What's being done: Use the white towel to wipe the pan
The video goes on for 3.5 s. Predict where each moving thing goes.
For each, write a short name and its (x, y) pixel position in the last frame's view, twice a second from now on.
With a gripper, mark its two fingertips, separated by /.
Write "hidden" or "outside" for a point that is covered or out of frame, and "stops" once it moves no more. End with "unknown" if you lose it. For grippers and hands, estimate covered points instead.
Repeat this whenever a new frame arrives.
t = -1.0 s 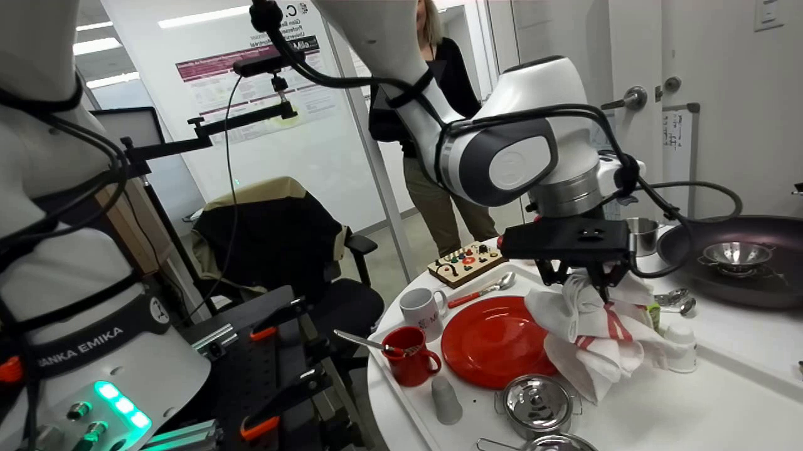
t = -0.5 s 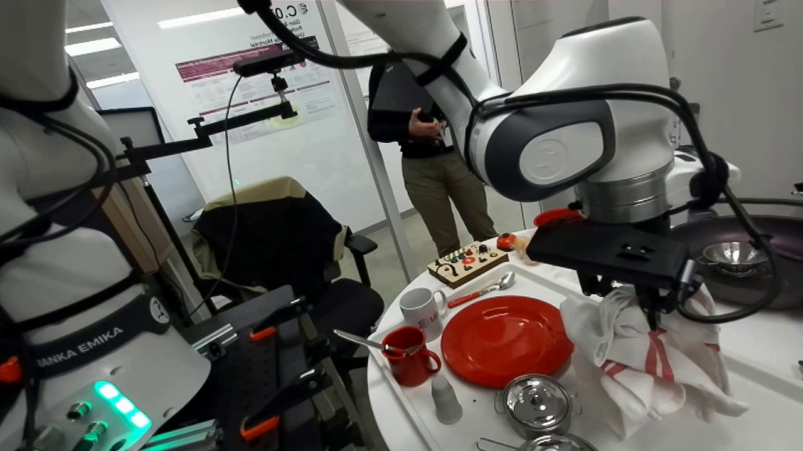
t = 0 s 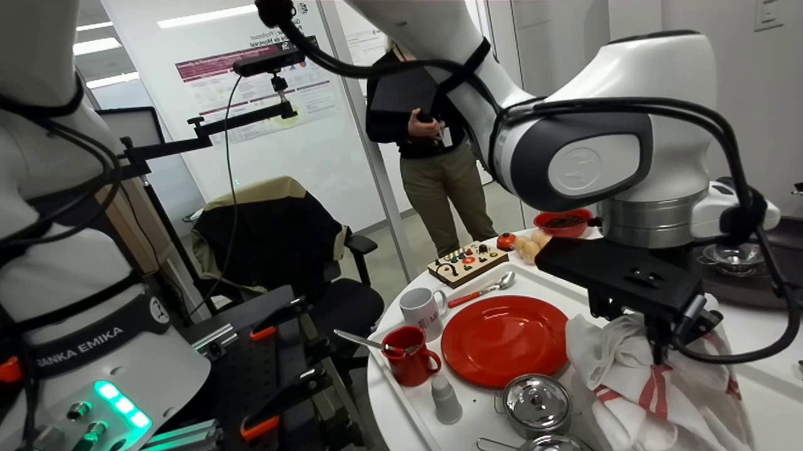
white towel with red stripes: (657, 382) (664, 391) (670, 401) (674, 413) (678, 413) (681, 411) stops
gripper: (655, 363)/(639, 355) (653, 392)/(638, 382) (669, 401)/(654, 390) (693, 414)/(647, 381) (712, 414)/(635, 361) (707, 404)/(631, 354) (656, 368)/(591, 331) (596, 354)/(541, 324)

